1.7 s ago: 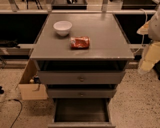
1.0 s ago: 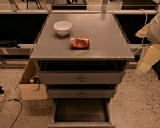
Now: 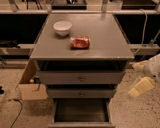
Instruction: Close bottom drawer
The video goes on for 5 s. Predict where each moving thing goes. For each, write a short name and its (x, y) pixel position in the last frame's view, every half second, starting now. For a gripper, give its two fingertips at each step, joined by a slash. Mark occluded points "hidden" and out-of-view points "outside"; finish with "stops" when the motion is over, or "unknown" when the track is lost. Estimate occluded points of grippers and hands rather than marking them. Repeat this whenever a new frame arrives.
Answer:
robot gripper with yellow fingers: (132, 66)/(128, 97) (132, 76)/(124, 104) (132, 86)/(120, 111) (126, 102)/(116, 122) (122, 112)/(116, 127) (112, 113)/(105, 127) (102, 114)/(94, 127) (96, 115)/(87, 127) (96, 116)/(86, 127) (97, 123)/(88, 127) (98, 127)/(88, 127)

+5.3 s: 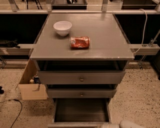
robot gripper with yellow fingers: (97, 126)/(86, 127) (94, 127)/(82, 127) (93, 127)/(80, 127) (97, 126)/(85, 127) (98, 127)/(89, 127) (100, 127)/(91, 127) outside outside outside outside outside

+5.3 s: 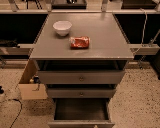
gray wooden drawer: (82, 112) (82, 112) (82, 111) (82, 110) (82, 109) (82, 108) (82, 107) (82, 107) (82, 106) (82, 103) (82, 103)
robot gripper with yellow fingers: (96, 126)/(94, 127) (92, 126)/(92, 127) (89, 125)/(91, 127) (88, 123)/(89, 127) (86, 120)/(88, 127) (88, 118)/(89, 127) (88, 118)/(90, 127) (88, 118)/(90, 127) (88, 115)/(89, 126) (84, 109)/(86, 119) (84, 107)/(87, 117)

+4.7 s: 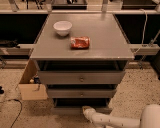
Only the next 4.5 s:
gray wooden drawer: (82, 103) (82, 103) (82, 103) (82, 102) (82, 102) (82, 102) (82, 100) (82, 99) (81, 98) (81, 97)
robot gripper with yellow fingers: (83, 107)/(86, 117) (85, 107)/(87, 117) (86, 108)/(88, 118) (87, 110)/(89, 118) (91, 114)/(92, 121) (90, 113)/(91, 120) (89, 111)/(90, 118) (88, 108)/(89, 116) (87, 106)/(88, 114) (86, 105)/(88, 113)

